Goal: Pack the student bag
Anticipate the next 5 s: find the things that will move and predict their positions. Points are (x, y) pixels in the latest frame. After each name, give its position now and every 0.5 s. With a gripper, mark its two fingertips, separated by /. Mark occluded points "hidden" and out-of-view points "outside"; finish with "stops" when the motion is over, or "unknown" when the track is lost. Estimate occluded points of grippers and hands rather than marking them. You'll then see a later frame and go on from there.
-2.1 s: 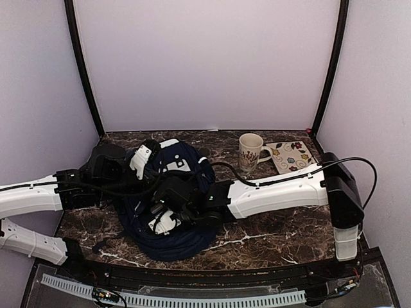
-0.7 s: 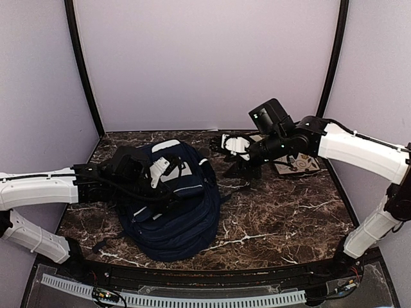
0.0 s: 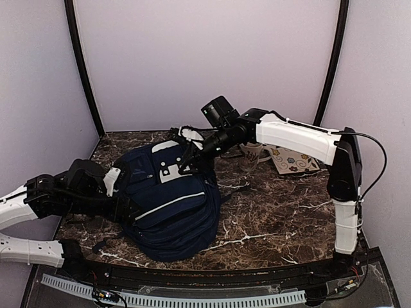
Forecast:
left gripper: (141, 209)/(134, 222) (142, 229)/(139, 234) (145, 227)/(142, 232) (147, 227)/(144, 231) (149, 226)/(145, 231) (150, 224)/(147, 228) (151, 225)/(148, 230) (152, 230)/(150, 235) (154, 232)/(152, 237) (156, 232)/(154, 237) (180, 229)/(178, 233)
right gripper: (179, 170)/(187, 173) (179, 192)/(185, 194) (179, 184)/(184, 187) (180, 182)/(185, 184) (180, 182)/(185, 184) (166, 192)/(170, 194) (152, 199)/(156, 201) (146, 199)/(150, 202) (146, 198)/(150, 202) (146, 198)/(150, 201) (155, 195)/(159, 198)

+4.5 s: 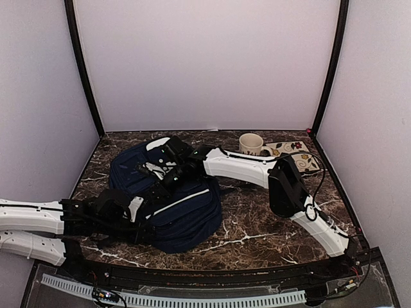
left gripper: (156, 232)/(154, 237) (182, 228)/(180, 233) (208, 224)/(205, 229) (192, 225)/(187, 232) (189, 230)/(184, 236) (197, 228)/(193, 235) (194, 231)/(190, 236) (185, 231)/(182, 236) stops
right gripper: (146, 198)/(150, 201) (156, 194)/(160, 197) (165, 190)/(170, 193) (201, 185)/(207, 189) (219, 203)/(223, 208) (216, 204)/(220, 209) (210, 206)/(214, 210) (196, 206)/(200, 211) (195, 212)/(202, 217) (196, 207)/(202, 212) (199, 201)/(204, 205)

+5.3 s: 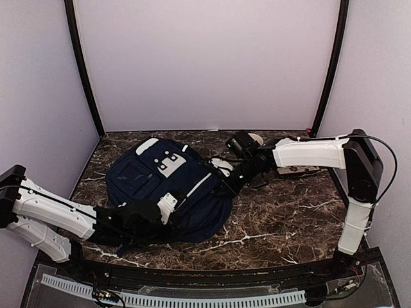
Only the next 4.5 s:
navy blue backpack: (166, 191) (163, 196) (162, 198) (162, 198) (162, 198) (161, 199) (158, 198) (158, 195) (159, 192) (159, 191)
left gripper: (180, 230)/(177, 235) (152, 232)/(149, 237) (179, 228)/(174, 236) (178, 227)/(173, 234) (183, 229)/(178, 235) (171, 230)/(167, 235) (167, 230)/(163, 235) (176, 221)/(171, 228) (182, 194)/(172, 208) (146, 156)/(141, 175)
right gripper: (214, 193)/(218, 196) (192, 209)/(196, 213) (189, 215)/(195, 218) (191, 214)/(196, 217) (197, 211)/(202, 215) (204, 194)/(208, 198) (204, 188)/(208, 192) (224, 151)/(236, 158) (264, 132)/(276, 143) (297, 123)/(303, 138)

